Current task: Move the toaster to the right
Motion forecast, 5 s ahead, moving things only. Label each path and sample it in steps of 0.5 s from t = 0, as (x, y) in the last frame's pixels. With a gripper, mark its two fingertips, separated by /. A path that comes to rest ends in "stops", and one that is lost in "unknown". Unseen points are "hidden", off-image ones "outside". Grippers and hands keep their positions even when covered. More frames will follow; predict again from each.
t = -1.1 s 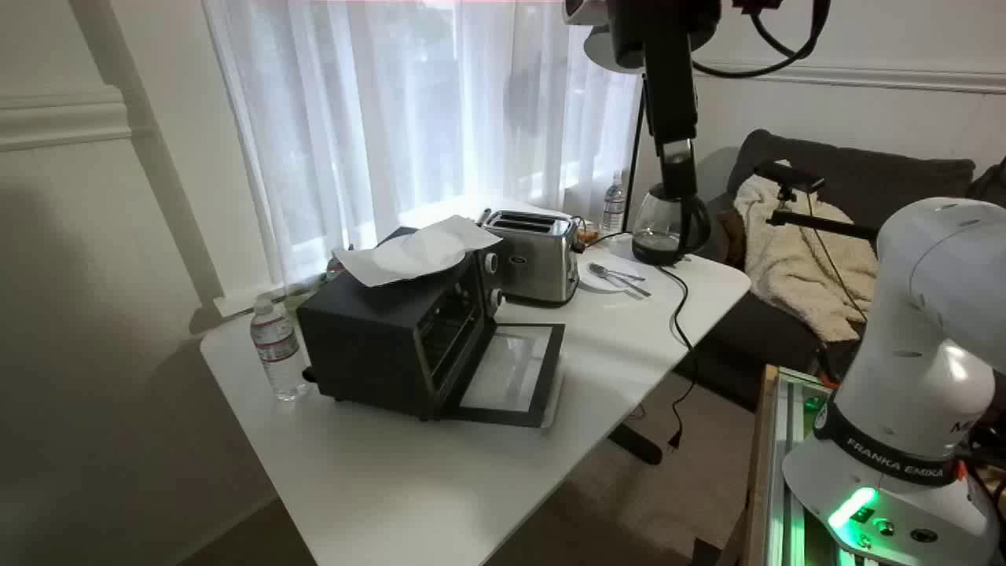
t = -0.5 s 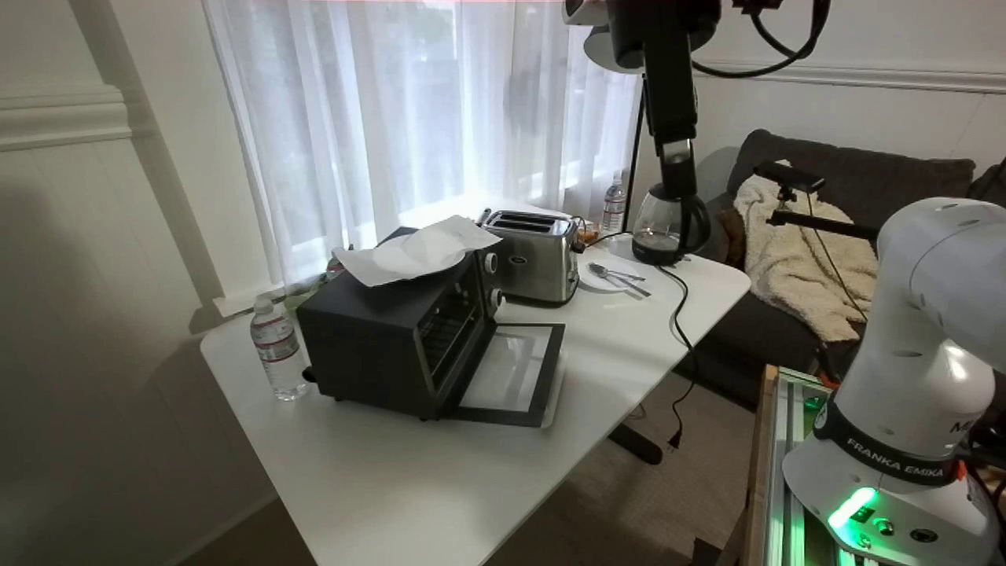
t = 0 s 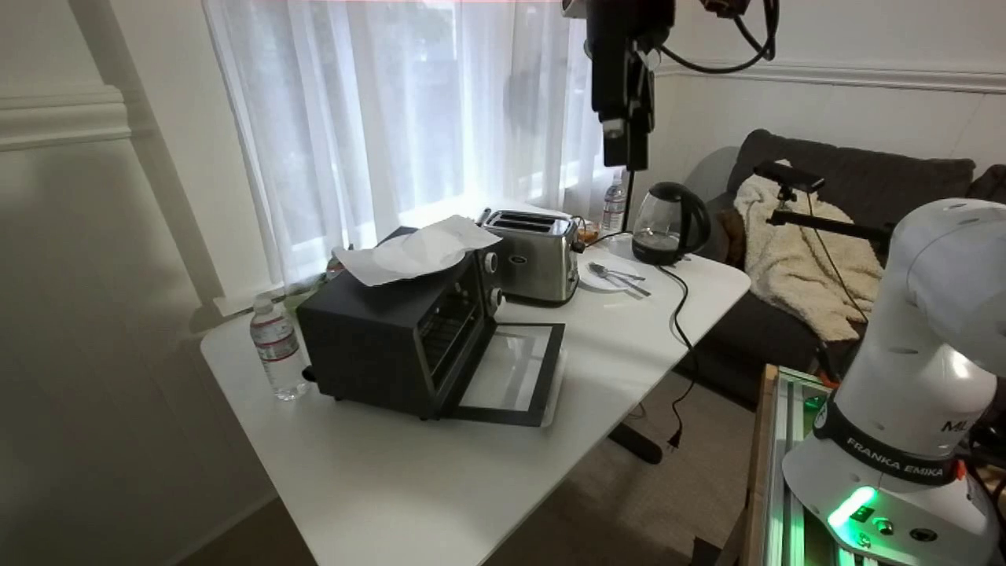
gripper: (638, 169)/(618, 166) (597, 143)/(572, 139) (575, 148)/(562, 157) (565, 164)/(551, 174) (562, 162)/(547, 172) (548, 177)/(531, 188) (544, 194)/(527, 205) (538, 206)/(523, 217) (532, 216)/(523, 224) (529, 219)/(523, 224) (537, 216)/(530, 221)

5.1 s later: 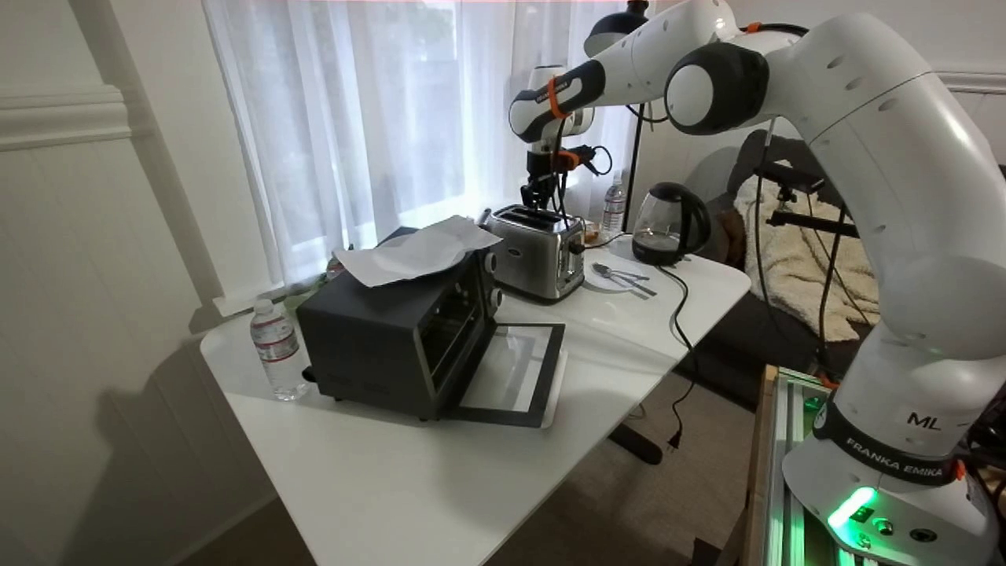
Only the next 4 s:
gripper: (542, 214)/(534, 219) (550, 209)/(540, 213) (553, 207)/(543, 212) (557, 206)/(547, 211) (561, 206)/(550, 210) (565, 202)/(549, 207) (568, 188)/(542, 195) (567, 161)/(538, 168) (592, 135)/(563, 141)

